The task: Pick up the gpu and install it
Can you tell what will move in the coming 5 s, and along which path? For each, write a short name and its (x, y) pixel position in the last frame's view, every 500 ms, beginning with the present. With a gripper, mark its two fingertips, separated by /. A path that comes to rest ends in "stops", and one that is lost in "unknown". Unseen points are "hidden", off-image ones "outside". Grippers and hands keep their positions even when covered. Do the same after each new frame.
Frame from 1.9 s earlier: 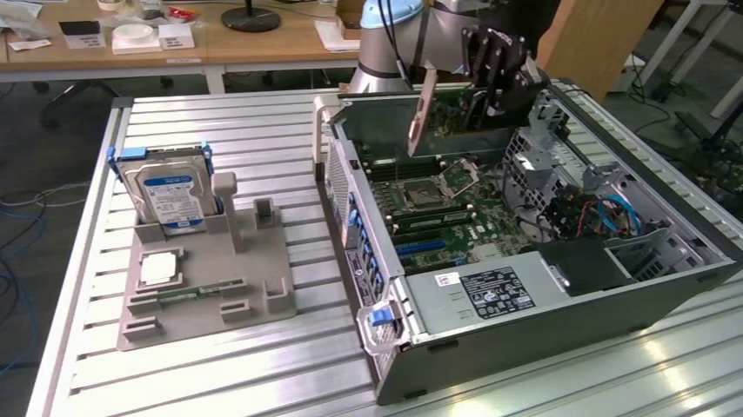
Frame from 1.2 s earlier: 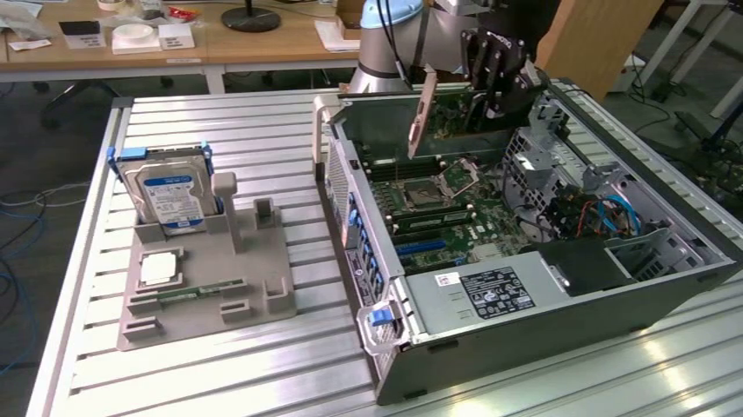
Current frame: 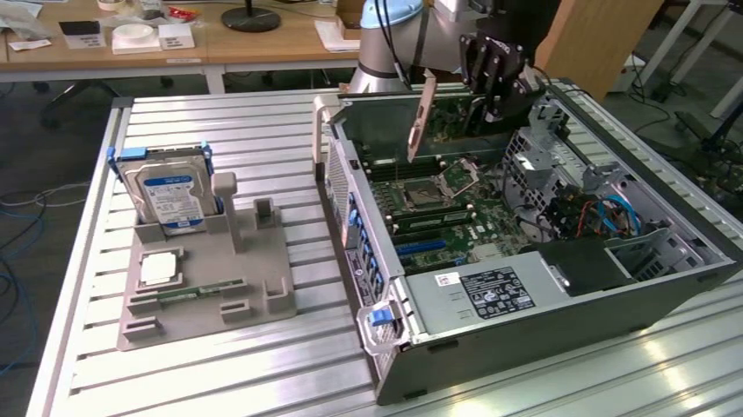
green graphics card with metal bracket: (471, 115) (471, 116) (470, 118) (470, 120) (470, 122) (469, 124) (468, 125) (468, 126) (467, 127) stops
gripper: (473, 125)/(481, 133) (473, 126)/(481, 134) (473, 128)/(480, 136) (475, 129)/(482, 138) (474, 133)/(481, 141) (474, 133)/(481, 142) (474, 133)/(481, 142) (474, 134)/(480, 143) (474, 136)/(480, 145) stops

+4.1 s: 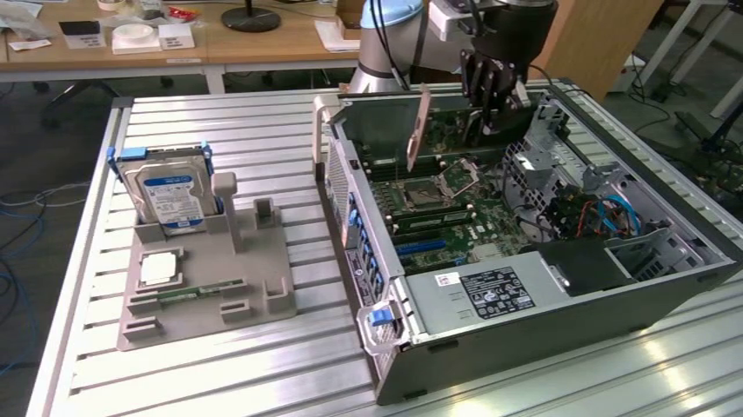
green graphics card with metal bracket: (467, 127) (466, 130) (464, 132) (463, 134) (462, 137) (461, 139) (461, 142) (460, 144) (459, 148) (457, 154) (456, 159)
gripper: (474, 136)/(480, 145) (473, 139)/(479, 148) (472, 141)/(479, 150) (471, 142)/(477, 151) (469, 144)/(475, 153) (468, 146)/(474, 155) (468, 149)/(474, 158) (467, 151)/(473, 160) (466, 155)/(471, 164) (464, 160)/(470, 169) (462, 165)/(468, 174)

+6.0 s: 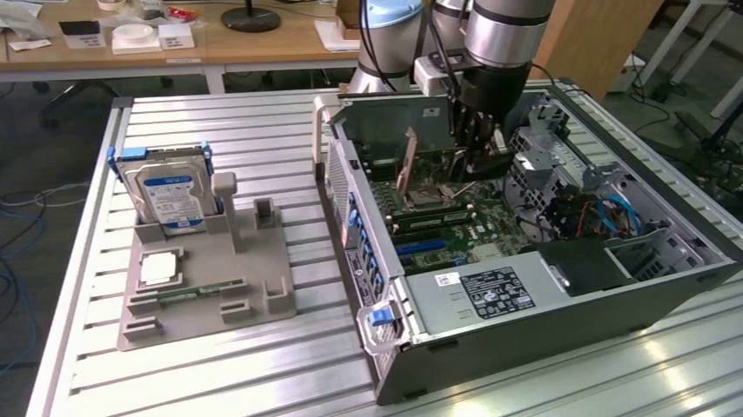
green graphics card with metal bracket: (453, 166) (453, 166) (453, 166) (452, 169) (452, 172) (451, 175) (450, 177) (449, 180) stops
gripper: (460, 171)/(465, 180) (459, 172)/(465, 181) (460, 172)/(465, 181) (461, 174)/(466, 183) (461, 176)/(466, 185) (458, 180)/(463, 189) (457, 183)/(463, 192) stops

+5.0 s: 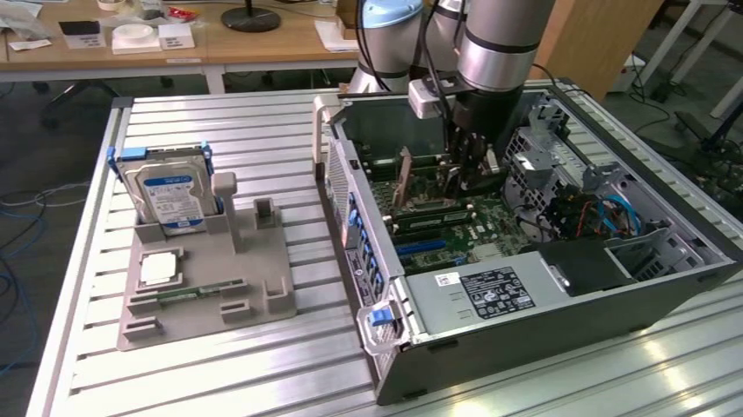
green graphics card with metal bracket: (448, 183) (447, 185) (446, 189) (445, 193) (445, 196) (443, 200) (442, 204) (441, 207) (440, 210) stops
gripper: (455, 187)/(460, 197) (454, 189)/(459, 198) (454, 191)/(459, 201) (452, 194)/(457, 203) (453, 198)/(458, 207) (450, 201)/(454, 211) (450, 205)/(455, 215) (449, 209)/(454, 218) (448, 212)/(453, 221) stops

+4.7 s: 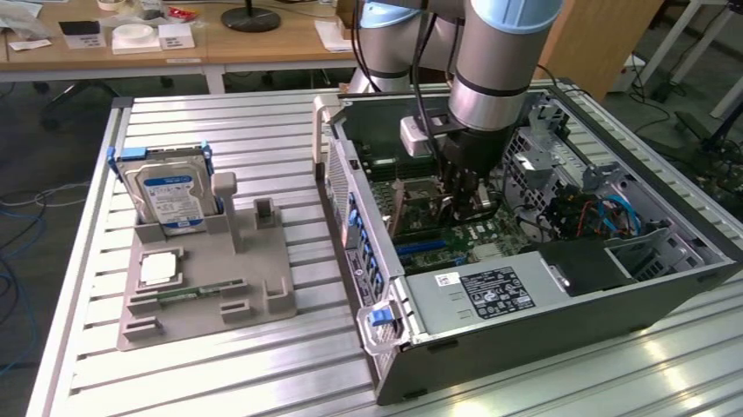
green graphics card with metal bracket: (441, 213) (442, 214) (442, 215) (442, 215) (442, 217) (440, 218) (437, 219) (432, 221) (428, 222) stops
gripper: (448, 215)/(453, 225) (448, 215)/(453, 225) (449, 216)/(454, 226) (450, 218)/(455, 228) (449, 220)/(454, 230) (448, 221)/(452, 231) (446, 223)/(451, 232) (441, 225)/(446, 235) (438, 226)/(443, 236) stops

